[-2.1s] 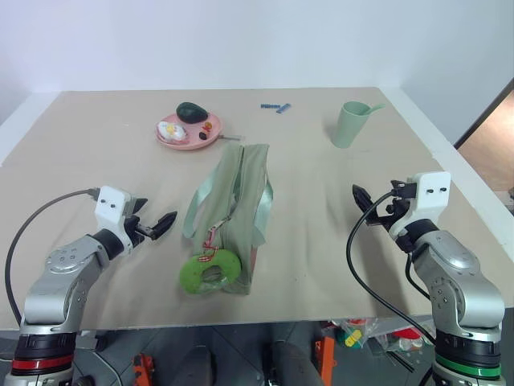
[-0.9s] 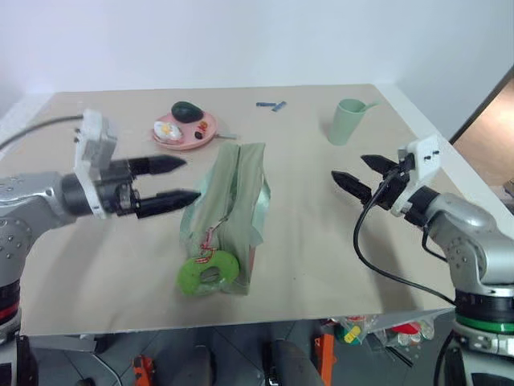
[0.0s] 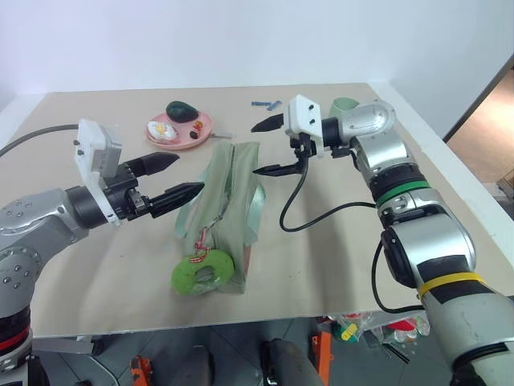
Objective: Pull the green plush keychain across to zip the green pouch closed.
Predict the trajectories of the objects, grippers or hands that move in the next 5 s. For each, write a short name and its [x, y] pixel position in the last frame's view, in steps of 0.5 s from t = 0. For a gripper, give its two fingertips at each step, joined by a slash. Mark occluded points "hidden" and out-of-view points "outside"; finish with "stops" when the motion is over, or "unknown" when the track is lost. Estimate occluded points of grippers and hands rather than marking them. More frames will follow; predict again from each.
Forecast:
green zippered pouch: [221, 218] [218, 217] [224, 210] [249, 177] [259, 175] [261, 175] [263, 175] [262, 175] [264, 177] [270, 184] [267, 186]
green plush keychain: [202, 272] [198, 273] [181, 257] [182, 187] [189, 174] [190, 166] [190, 159] [190, 159] [192, 160] [198, 164] [197, 166]
left gripper: [180, 156]/[205, 184] [178, 157]/[204, 186] [185, 154]/[210, 183] [188, 150]/[213, 177] [202, 158]/[223, 190] [222, 169]/[237, 208] [237, 179]/[248, 222] [238, 178]/[250, 219] [235, 174]/[249, 214] [218, 167]/[235, 200] [167, 153]/[193, 161]
right gripper: [251, 130]/[252, 171] [247, 141]/[247, 164] [264, 148]/[261, 157] [312, 141]/[305, 149] [326, 142]/[315, 154] [332, 142]/[317, 160] [335, 142]/[318, 165] [329, 147]/[314, 167] [327, 160]/[318, 166] [337, 168]/[328, 176] [332, 170]/[324, 177]

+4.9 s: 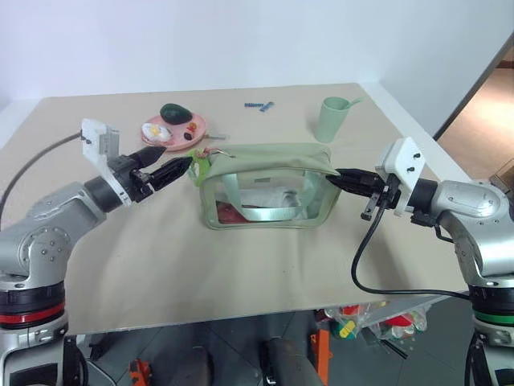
green zippered pouch: [268, 186] [265, 186] [265, 186] [265, 186] [265, 186] [265, 186] [265, 186] [268, 186] [272, 185] [279, 184] [278, 184]
green plush keychain: [198, 166] [194, 166] [194, 163] [203, 152] [236, 147] [241, 148] [241, 149] [245, 149] [251, 149] [256, 146] [256, 144]
left gripper: [166, 148]/[194, 158] [172, 168]/[191, 169] [186, 162]/[191, 163] [196, 145]/[200, 147] [227, 137]/[231, 140] [207, 125]/[225, 144] [191, 153]/[212, 177] [203, 168]/[216, 182] [214, 174]/[221, 180] [220, 176]/[224, 178] [221, 175]/[225, 177]
right gripper: [333, 170]/[325, 177] [328, 170]/[320, 178] [328, 170]/[320, 177] [328, 169]/[320, 177] [328, 168]/[320, 175] [327, 167]/[319, 175] [327, 167]/[319, 174] [315, 148]/[304, 168] [295, 118]/[279, 158] [267, 124]/[254, 164] [266, 135]/[258, 158]

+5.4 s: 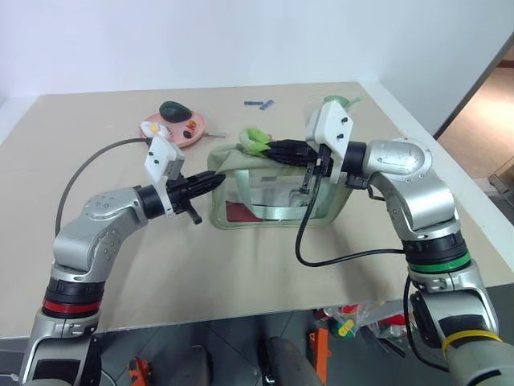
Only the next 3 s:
green zippered pouch: [278, 184] [287, 184] stops
green plush keychain: [255, 142] [292, 119] [334, 113] [375, 137] [372, 175] hidden [359, 192]
left gripper: [222, 174]/[226, 176] [228, 175]/[232, 177] [230, 175]/[234, 178] [231, 175]/[235, 178] [231, 175]/[235, 177] [228, 172]/[236, 179] [222, 165]/[240, 183]
right gripper: [265, 144]/[261, 152] [306, 113]/[300, 122] [349, 107]/[342, 115] [390, 129]/[383, 135] [378, 167]/[373, 173] [361, 178]/[352, 187] [381, 147]/[357, 166]

